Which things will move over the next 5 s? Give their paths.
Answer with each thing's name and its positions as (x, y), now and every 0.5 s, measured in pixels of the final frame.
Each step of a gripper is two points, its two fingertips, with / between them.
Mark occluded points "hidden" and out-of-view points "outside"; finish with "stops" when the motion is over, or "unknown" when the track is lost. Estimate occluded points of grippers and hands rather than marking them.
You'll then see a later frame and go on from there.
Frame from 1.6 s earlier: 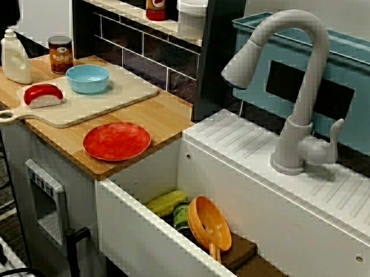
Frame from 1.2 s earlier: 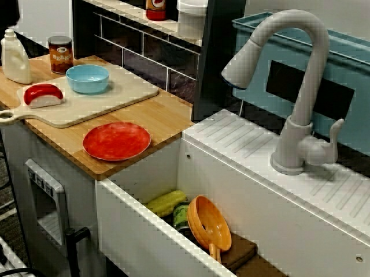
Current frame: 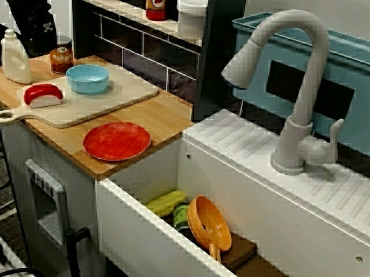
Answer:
red and white toy sushi: (43, 96) (43, 96) (43, 96) (43, 96) (43, 96) (43, 96) (43, 96) (43, 96) (43, 95) (41, 88) (42, 76)
black robot gripper: (37, 49)/(49, 48) (35, 60)/(45, 68) (34, 69)/(43, 82) (36, 76)/(45, 89) (35, 76)/(45, 89) (32, 79)/(42, 93) (32, 84)/(43, 97) (35, 88)/(46, 101) (37, 90)/(47, 102) (36, 84)/(45, 93) (35, 71)/(45, 80)

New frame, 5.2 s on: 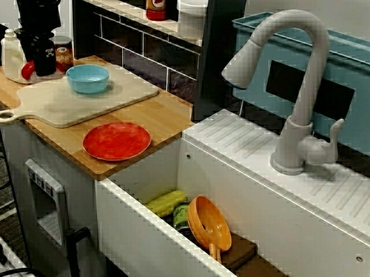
red and white toy sushi: (43, 70) (61, 78) (83, 85) (92, 99) (100, 113) (104, 122) (104, 128) (105, 134) (105, 137) stops
black robot gripper: (35, 66)/(46, 75) (51, 74)/(67, 83) (71, 83)/(92, 92) (80, 96)/(101, 106) (88, 109)/(109, 120) (85, 110)/(109, 120) (75, 104)/(103, 112) (65, 98)/(96, 103) (56, 87)/(90, 91) (47, 69)/(84, 72) (38, 52)/(79, 54)

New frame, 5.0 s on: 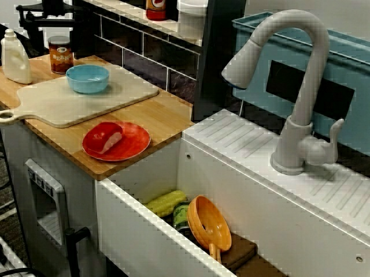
light blue bowl: (87, 79) (87, 79) (87, 79) (87, 79) (87, 79) (87, 83) (77, 85) (65, 88) (54, 91) (51, 88) (80, 85)
black robot gripper: (38, 52)/(79, 54) (51, 62)/(86, 60) (55, 72)/(88, 68) (57, 83)/(89, 79) (60, 87)/(86, 81) (63, 88)/(73, 84) (51, 88)/(61, 85) (39, 91)/(48, 89) (26, 94)/(36, 92) (23, 90)/(33, 88) (52, 85)/(62, 83)

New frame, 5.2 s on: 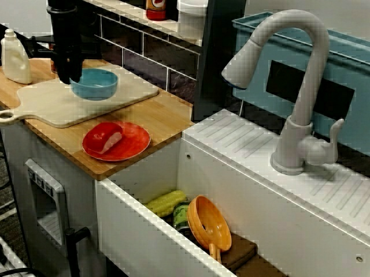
light blue bowl: (94, 84) (123, 89) (152, 100) (151, 105) stops
black robot gripper: (66, 84)/(76, 82) (96, 88)/(106, 87) (125, 99)/(135, 98) (123, 96)/(141, 96) (106, 95)/(138, 97) (91, 84)/(122, 87) (80, 85)/(110, 89) (73, 93)/(103, 98) (74, 102)/(105, 108) (78, 112)/(109, 119) (82, 119)/(113, 126)

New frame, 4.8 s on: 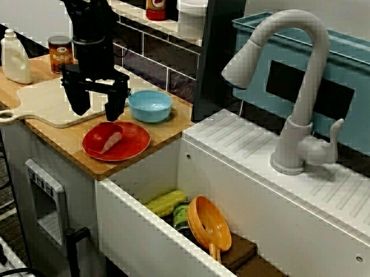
red and white toy sushi: (105, 137) (104, 137) (101, 131) (95, 115) (88, 98) (86, 75) (88, 47) (90, 48) (84, 54) (83, 58) (83, 63)
black robot gripper: (81, 114)/(112, 121) (83, 127)/(114, 134) (82, 129)/(113, 136) (78, 115)/(107, 121) (73, 101)/(101, 107) (74, 78)/(99, 84) (77, 50)/(101, 55) (78, 51)/(102, 55) (73, 57)/(96, 61) (72, 62)/(95, 67) (72, 66)/(95, 71)

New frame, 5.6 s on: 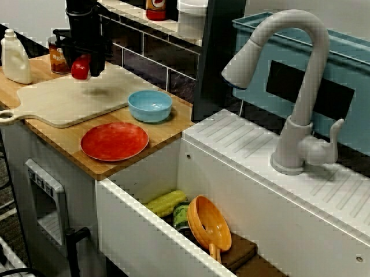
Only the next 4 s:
red and white toy sushi: (84, 68) (85, 71) (84, 74) (82, 86) stops
black robot gripper: (72, 71)/(95, 76) (73, 74)/(96, 79) (73, 76)/(95, 83) (72, 78)/(97, 85) (69, 77)/(95, 84) (62, 73)/(89, 80) (56, 69)/(83, 75) (48, 66)/(76, 71) (35, 63)/(64, 69)

